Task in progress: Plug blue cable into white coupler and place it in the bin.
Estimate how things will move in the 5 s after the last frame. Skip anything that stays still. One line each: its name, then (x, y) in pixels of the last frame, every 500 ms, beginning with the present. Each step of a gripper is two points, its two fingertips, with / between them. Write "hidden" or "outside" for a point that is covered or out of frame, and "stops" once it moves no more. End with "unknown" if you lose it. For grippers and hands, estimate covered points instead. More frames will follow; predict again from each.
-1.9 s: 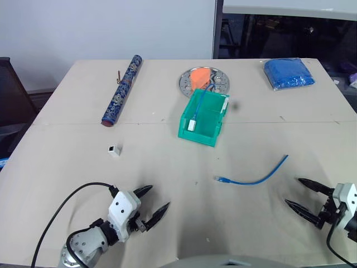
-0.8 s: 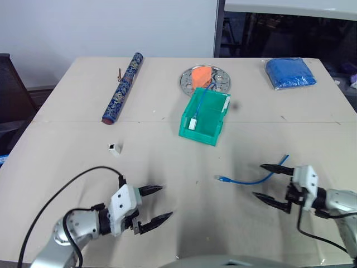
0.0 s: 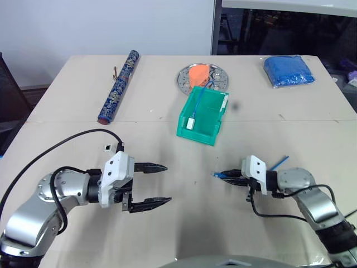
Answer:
blue ethernet cable: (252, 175) (237, 160) (234, 159) (234, 159) (238, 155) (244, 143) (250, 132) (262, 124) (275, 121) (271, 120) (269, 122)
white coupler: (114, 150) (114, 150) (114, 150) (114, 150) (114, 150) (114, 150) (114, 150) (114, 150) (114, 150) (114, 150) (122, 146)
left gripper: (168, 169)/(172, 198) (179, 158)/(183, 184) (194, 154)/(196, 176) (202, 158)/(204, 175) (208, 161)/(209, 167) (215, 154)/(216, 159) (222, 147)/(222, 150) (195, 139)/(206, 147) (119, 153)/(146, 156) (103, 148)/(130, 147) (120, 142)/(132, 142)
right gripper: (220, 173)/(219, 178) (214, 150)/(213, 174) (271, 170)/(257, 192) (270, 168)/(255, 190) (263, 162)/(250, 182) (248, 152)/(239, 165) (232, 142)/(228, 148) (235, 135)/(232, 138) (247, 132)/(244, 135) (243, 132)/(240, 135) (239, 135)/(236, 137)

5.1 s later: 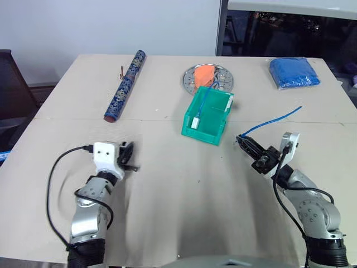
blue ethernet cable: (268, 122) (248, 101) (276, 74) (267, 82) (259, 82) (247, 81) (237, 80) (248, 79) (262, 84) (248, 113) (242, 123)
white coupler: (124, 145) (194, 131) (209, 109) (208, 111) (206, 113) (204, 118) (203, 122) (205, 115) (212, 119) (217, 155) (218, 164)
left gripper: (124, 142)/(133, 142) (197, 128)/(203, 134) (208, 106)/(215, 112) (209, 106)/(214, 113) (207, 108)/(212, 115) (204, 114)/(210, 120) (201, 118)/(208, 123) (193, 103)/(216, 121) (194, 115)/(216, 135) (165, 149)/(183, 170) (173, 158)/(187, 181)
right gripper: (239, 135)/(236, 138) (217, 122)/(214, 127) (220, 104)/(214, 109) (213, 108)/(208, 114) (209, 110)/(205, 116) (207, 113)/(202, 119) (205, 116)/(200, 121) (207, 109)/(203, 114) (215, 110)/(211, 115) (216, 147)/(214, 153) (216, 156)/(214, 161)

